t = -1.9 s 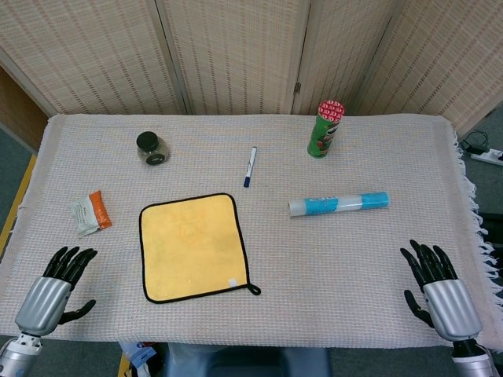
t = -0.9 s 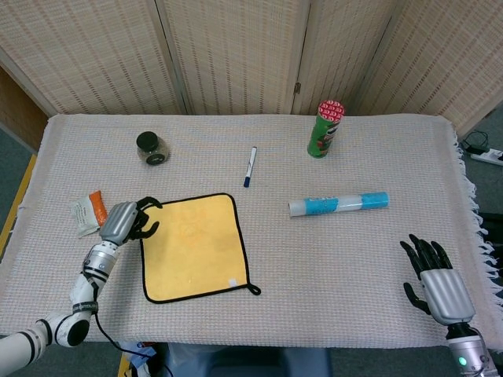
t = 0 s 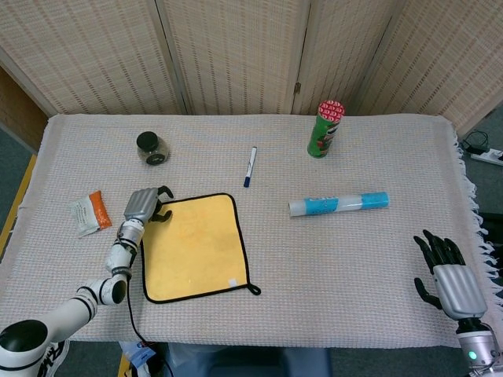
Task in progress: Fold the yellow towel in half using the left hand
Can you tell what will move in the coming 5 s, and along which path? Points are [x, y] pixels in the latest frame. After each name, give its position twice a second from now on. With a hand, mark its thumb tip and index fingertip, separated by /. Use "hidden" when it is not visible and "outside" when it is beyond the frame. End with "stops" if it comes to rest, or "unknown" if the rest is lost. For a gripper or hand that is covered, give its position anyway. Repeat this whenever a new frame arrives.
yellow and black towel: [193, 248] [193, 248] [193, 248] [193, 248] [193, 248] [196, 253] [200, 262] [196, 268] stops
left robot hand: [171, 212]/[172, 197] [176, 210]/[177, 198] [178, 209]/[178, 200] [178, 208]/[177, 203] [177, 207]/[176, 203] [181, 226]/[180, 222] [181, 258]/[180, 253] [187, 278]/[187, 273] [185, 286]/[186, 280] [183, 287]/[185, 281] [178, 290]/[189, 271]
right robot hand: [417, 279]/[415, 237] [420, 278]/[419, 235] [422, 277]/[422, 234] [422, 277]/[421, 235] [420, 278]/[419, 236] [413, 284]/[410, 242] [409, 292]/[405, 249] [409, 298]/[404, 255] [407, 304]/[402, 261] [409, 306]/[404, 262] [411, 306]/[406, 262]

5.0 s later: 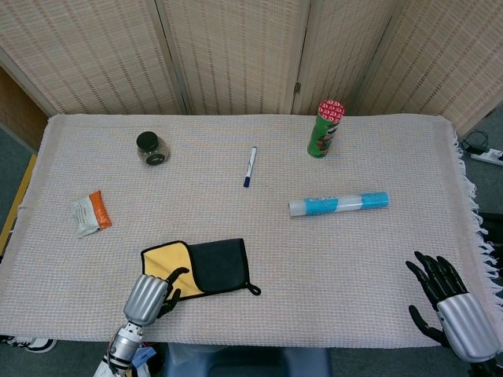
left robot hand: [178, 290]/[189, 271] [182, 273]/[193, 258] [181, 248]/[194, 237] [175, 242]/[185, 229] [176, 250]/[184, 234] [174, 251]/[181, 236] [174, 252]/[180, 241] [174, 252]/[177, 246] [161, 259]/[164, 252] [151, 275]/[154, 268] [149, 293]/[153, 284]
right robot hand: [411, 306]/[406, 262] [415, 304]/[412, 259] [419, 300]/[418, 254] [417, 294]/[415, 249] [416, 293]/[415, 248] [418, 292]/[417, 248] [420, 292]/[419, 248] [420, 293]/[419, 249] [417, 295]/[416, 251] [415, 297]/[412, 253] [414, 298]/[411, 254]

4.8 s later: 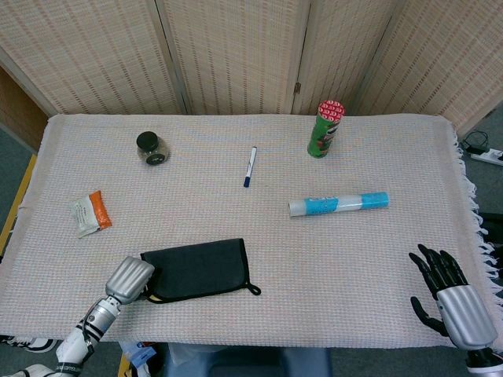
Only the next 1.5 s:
left robot hand: [149, 292]/[152, 284] [148, 295]/[154, 285] [141, 288]/[155, 260] [130, 271]/[141, 237]

